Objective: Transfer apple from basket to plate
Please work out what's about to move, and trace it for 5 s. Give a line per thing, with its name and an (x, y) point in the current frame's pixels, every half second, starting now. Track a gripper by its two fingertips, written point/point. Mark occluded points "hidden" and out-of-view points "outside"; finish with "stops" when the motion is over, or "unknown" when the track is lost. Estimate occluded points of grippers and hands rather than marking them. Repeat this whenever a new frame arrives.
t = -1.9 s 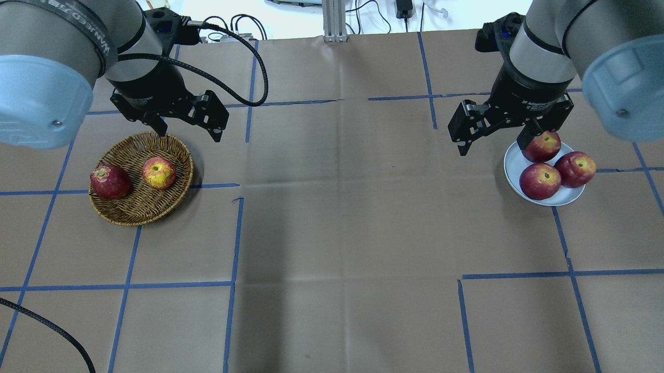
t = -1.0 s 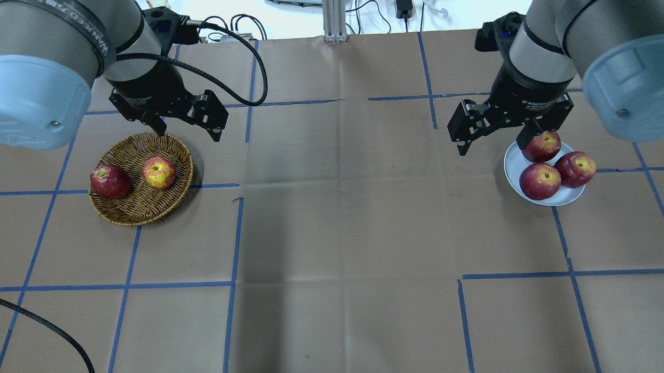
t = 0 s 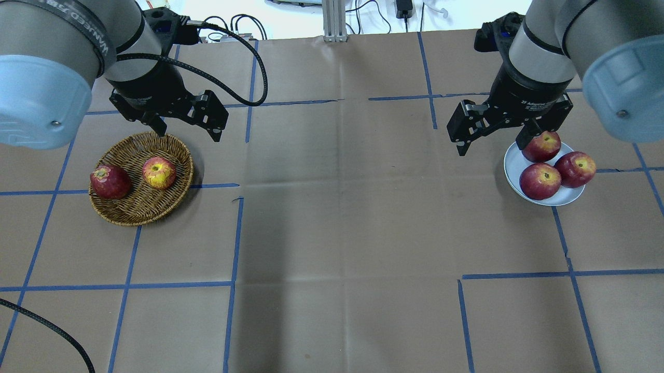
robot's left gripper: (166, 133)/(216, 138) (165, 133)/(216, 138) (165, 133)/(216, 137) (165, 133)/(216, 137) (163, 133)/(213, 137) (146, 133)/(190, 141) (111, 156)/(152, 160) (124, 155)/(160, 160) (136, 145)/(165, 159) (144, 152)/(171, 168) (151, 166)/(176, 182)

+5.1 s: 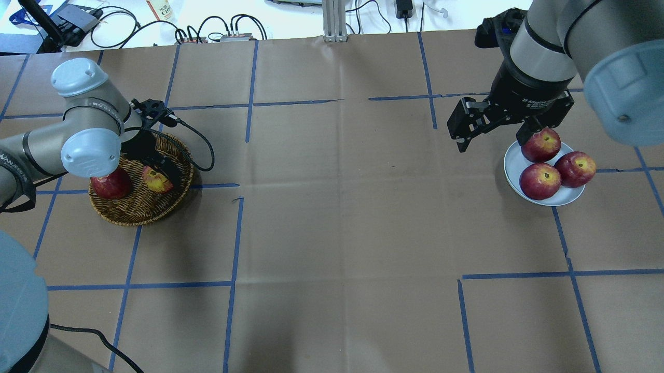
red-yellow apple: (159, 175) (159, 176) (158, 176) (179, 164) (220, 141) (290, 138) (328, 150) (337, 157) (338, 164) stops
robot's left gripper: (151, 167)/(177, 182) (154, 171)/(179, 186) (151, 176)/(171, 186) (147, 163)/(164, 171) (194, 134)/(215, 140) (283, 138)/(304, 141) (321, 153)/(342, 156) (327, 160)/(347, 163) (327, 165)/(347, 168) (322, 163)/(352, 167) (300, 138)/(339, 143)

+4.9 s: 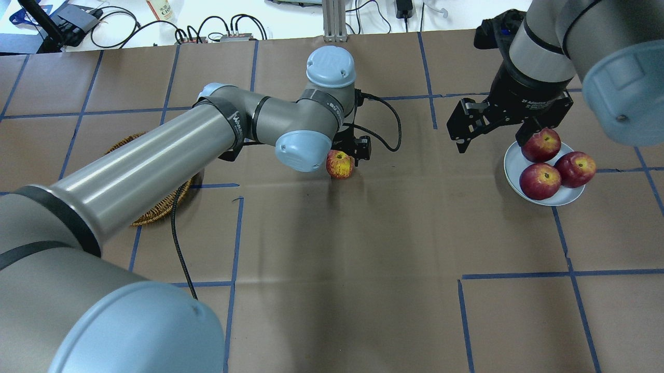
red-yellow apple: (340, 163) (340, 163) (340, 163) (340, 163) (340, 163) (340, 163) (340, 163) (340, 163) (341, 159) (342, 149) (380, 123)
robot's left gripper: (307, 143)/(345, 148) (229, 109)/(274, 113) (177, 97)/(227, 102) (181, 115)/(230, 119) (170, 115)/(219, 116) (168, 123)/(216, 124) (168, 124)/(216, 126) (167, 121)/(214, 127) (159, 121)/(207, 128) stops
robot's right gripper: (462, 147)/(517, 141) (462, 147)/(517, 141) (461, 130)/(516, 124) (414, 105)/(468, 100) (350, 118)/(398, 116) (317, 140)/(358, 139) (326, 154)/(361, 151) (328, 162)/(362, 159) (328, 164)/(359, 161) (333, 149)/(355, 147) (371, 121)/(397, 117)

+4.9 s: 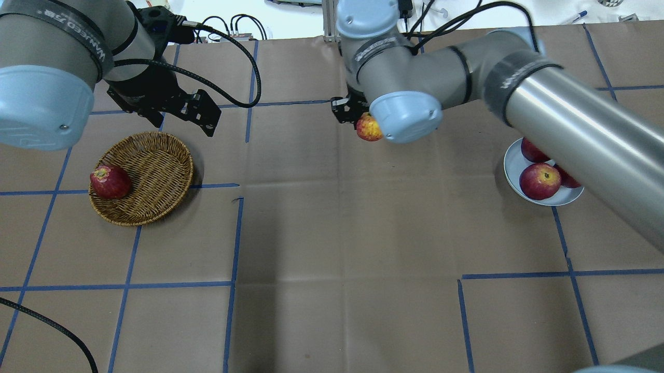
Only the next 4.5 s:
red-yellow apple: (369, 125) (455, 108) (550, 120) (582, 152) (574, 153) (567, 153) stops
robot's left gripper: (162, 125)/(210, 132) (162, 125)/(210, 132) (160, 124)/(209, 132) (157, 131)/(206, 138) (158, 132)/(207, 139) (161, 134)/(209, 141) (162, 136)/(211, 143) stops
robot's right gripper: (361, 124)/(386, 121) (475, 110)/(502, 104) (560, 139)/(585, 134) (565, 152)/(588, 149) (557, 152)/(580, 149) (552, 153)/(576, 149) (553, 145)/(592, 139) (561, 104)/(603, 96) (512, 92)/(560, 84) (457, 113)/(508, 105)

